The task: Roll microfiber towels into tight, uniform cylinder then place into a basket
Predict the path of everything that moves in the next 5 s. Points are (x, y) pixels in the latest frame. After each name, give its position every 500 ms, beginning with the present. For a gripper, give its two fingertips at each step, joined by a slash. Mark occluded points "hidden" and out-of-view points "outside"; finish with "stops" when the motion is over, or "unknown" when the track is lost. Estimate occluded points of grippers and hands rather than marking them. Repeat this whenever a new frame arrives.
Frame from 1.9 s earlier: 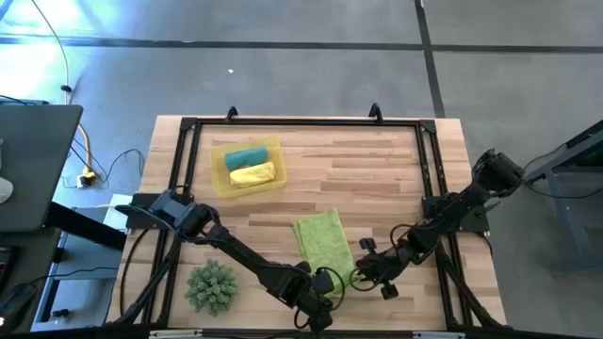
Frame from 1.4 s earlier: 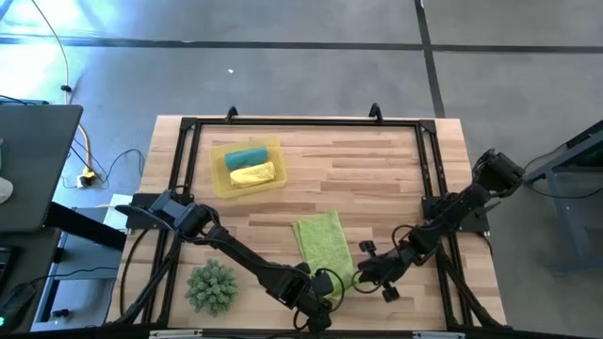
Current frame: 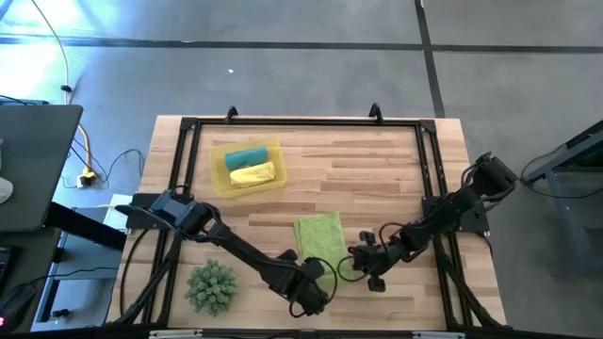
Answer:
green microfiber towel: (322, 252) (322, 252) (322, 252) (323, 251) (324, 250) (325, 249) (324, 240) (324, 231) (323, 226) stops
robot's left gripper: (307, 281)/(307, 281) (310, 281)/(310, 281) (310, 280)/(310, 280) (309, 281)/(310, 281) (294, 272)/(296, 279) (282, 285)/(283, 293) (268, 245)/(267, 254) (272, 203)/(273, 208) (293, 237)/(292, 247) (303, 256)/(301, 266) (305, 243)/(304, 252)
robot's right gripper: (352, 270)/(352, 269) (358, 288)/(354, 280) (348, 281)/(345, 274) (351, 280)/(347, 270) (350, 282)/(347, 271) (350, 282)/(348, 271) (341, 270)/(342, 259) (337, 262)/(338, 251) stops

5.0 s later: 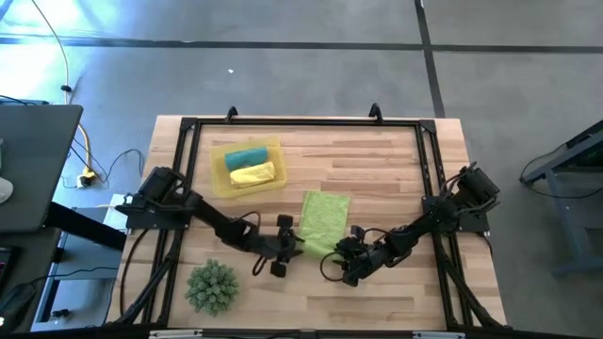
green microfiber towel: (323, 226) (323, 226) (321, 228) (321, 239) (320, 241) (321, 238) stops
robot's left gripper: (305, 243)/(304, 252) (301, 245)/(300, 253) (299, 246)/(300, 249) (301, 259)/(301, 259) (300, 259)/(300, 259) (297, 250)/(297, 257) (295, 266)/(291, 275) (302, 261)/(297, 270) (304, 249)/(300, 258) (297, 254)/(295, 262) (296, 257)/(296, 258)
robot's right gripper: (333, 261)/(335, 251) (333, 261)/(335, 251) (335, 255)/(335, 253) (334, 273)/(334, 273) (335, 269)/(335, 269) (335, 266)/(335, 266) stops

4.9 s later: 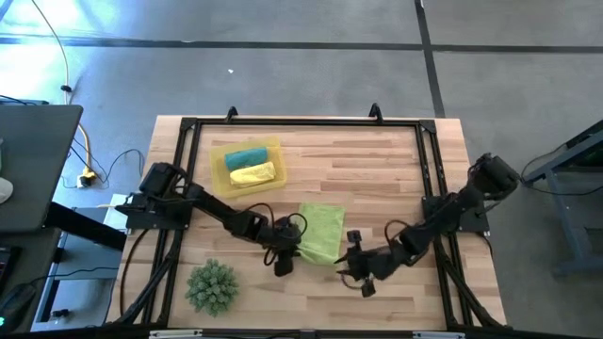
green microfiber towel: (320, 234) (319, 235) (317, 236) (315, 237) (315, 237) (315, 237) (315, 237) (316, 238) (317, 240) (321, 249) (322, 248)
robot's left gripper: (296, 256)/(297, 258) (296, 259)/(296, 259) (296, 259)/(296, 259) (296, 263)/(296, 263) (296, 263)/(296, 263) (297, 262)/(297, 262) (297, 261)/(297, 262) (296, 265)/(296, 265) (297, 268)/(298, 271) (294, 256)/(292, 263) (298, 269)/(295, 276)
robot's right gripper: (335, 271)/(334, 264) (329, 278)/(328, 271) (329, 276)/(326, 264) (332, 266)/(330, 255) (336, 264)/(335, 253) (332, 278)/(330, 266) (328, 270)/(327, 257) (329, 265)/(329, 258) (331, 265)/(331, 264) (333, 276)/(333, 276) (332, 275)/(332, 275)

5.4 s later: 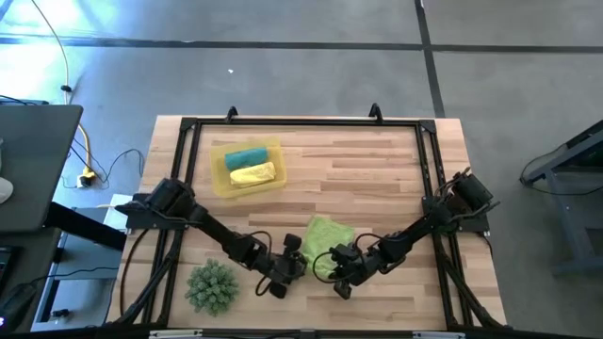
green microfiber towel: (324, 248) (314, 255) stops
robot's left gripper: (307, 263)/(304, 273) (297, 284)/(297, 287) (297, 285)/(297, 285) (298, 280)/(298, 280) (298, 280)/(298, 280) (299, 279)/(299, 279) (299, 279)/(299, 279) (298, 282)/(298, 284) (289, 271)/(288, 277) (291, 276)/(288, 282) (293, 268)/(290, 277)
robot's right gripper: (331, 275)/(331, 275) (332, 280)/(333, 275) (339, 292)/(337, 284) (337, 288)/(335, 281) (335, 282)/(331, 270) (339, 289)/(336, 277) (332, 277)/(330, 266) (332, 269)/(332, 268) (330, 279)/(330, 279) stops

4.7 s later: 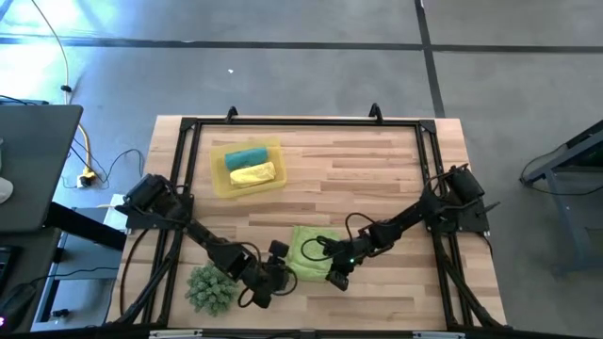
robot's left gripper: (291, 273)/(289, 280) (295, 265)/(292, 274) (292, 275)/(292, 275) (289, 274)/(289, 274) (292, 268)/(292, 268) (292, 267)/(292, 267) (293, 267)/(293, 267) (293, 270)/(293, 271) (289, 260)/(290, 261) stops
robot's right gripper: (328, 277)/(328, 277) (327, 277)/(327, 277) (330, 279)/(331, 274) (332, 285)/(330, 278) (326, 276)/(324, 269) (326, 282)/(324, 275) (327, 268)/(326, 260) (327, 270)/(326, 256) (331, 271)/(329, 261) (330, 281)/(326, 266) (324, 268)/(321, 257)

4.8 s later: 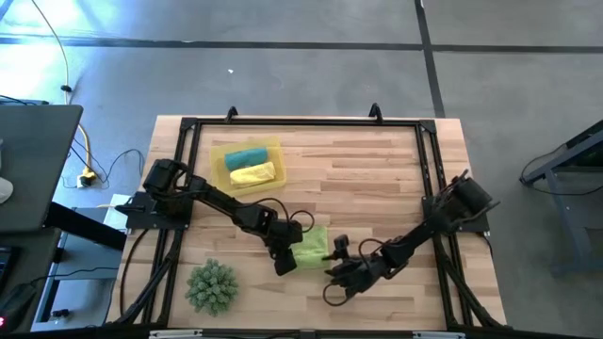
green microfiber towel: (307, 248) (306, 247) (305, 248) (304, 250) (305, 250) (305, 251) (303, 259) (301, 256) stops
robot's left gripper: (290, 258)/(290, 259) (289, 261)/(290, 262) (279, 257)/(279, 261) (280, 254)/(279, 259) (287, 260)/(285, 267) (288, 257)/(287, 265) (280, 278)/(280, 278) (284, 266)/(284, 266) (285, 266)/(285, 267) (284, 264)/(284, 269) (280, 252)/(279, 258)
robot's right gripper: (324, 272)/(322, 260) (322, 264)/(322, 254) (324, 260)/(325, 260) (323, 267)/(323, 267) (321, 265)/(321, 265) (322, 266)/(322, 265) (328, 272)/(325, 264) (322, 279)/(319, 271) (318, 263)/(316, 255) (320, 259)/(320, 255) (320, 269)/(320, 269)

